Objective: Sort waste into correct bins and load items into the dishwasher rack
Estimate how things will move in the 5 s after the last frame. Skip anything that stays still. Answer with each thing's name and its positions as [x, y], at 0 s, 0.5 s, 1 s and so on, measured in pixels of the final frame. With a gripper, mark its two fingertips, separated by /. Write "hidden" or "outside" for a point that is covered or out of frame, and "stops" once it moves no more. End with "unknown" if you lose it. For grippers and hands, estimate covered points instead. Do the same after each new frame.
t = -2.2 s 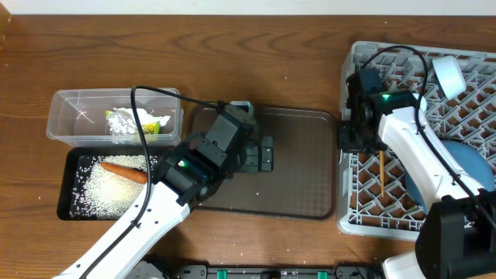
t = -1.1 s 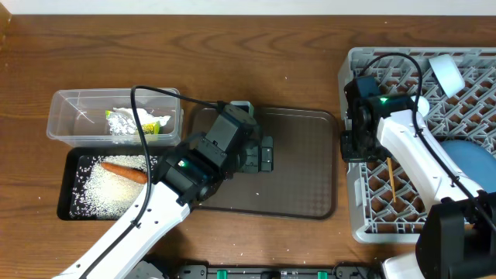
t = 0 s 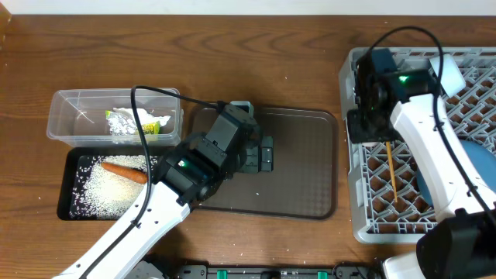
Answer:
robot's right gripper: [354, 136]/[372, 135] [305, 158]/[305, 158] [296, 200]/[296, 200] [295, 218]/[295, 218] [296, 225]/[296, 225] [299, 225]/[299, 225] [302, 223]/[302, 223] [306, 220]/[306, 220] [310, 217]/[310, 217] [311, 217]/[311, 217] [311, 221]/[311, 221]

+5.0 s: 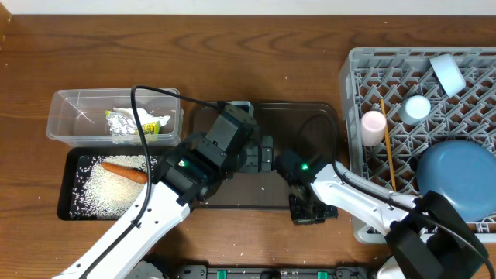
robot's right gripper: [311, 221]/[311, 221] [322, 211]/[324, 211] [313, 174]/[350, 180] [313, 174]/[350, 180] [313, 167]/[350, 171] [389, 138]/[436, 142] [459, 178]/outside [399, 149]/[442, 149] [362, 155]/[400, 155] [358, 159]/[398, 158] [356, 161]/[400, 156]

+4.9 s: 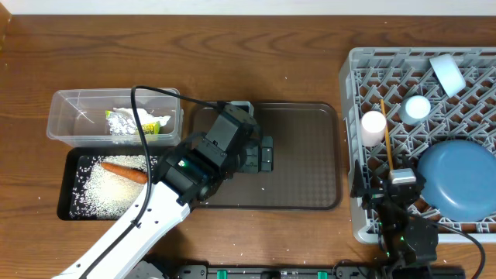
robot's left gripper: [233, 143]/[273, 147] [233, 143]/[273, 147] [233, 143]/[273, 147] [230, 145]/[270, 149] [153, 166]/[197, 167] [127, 209]/[166, 205] [146, 161]/[181, 161] [159, 152]/[192, 155] [153, 155]/[192, 161] [147, 154]/[188, 162] [137, 156]/[179, 160]

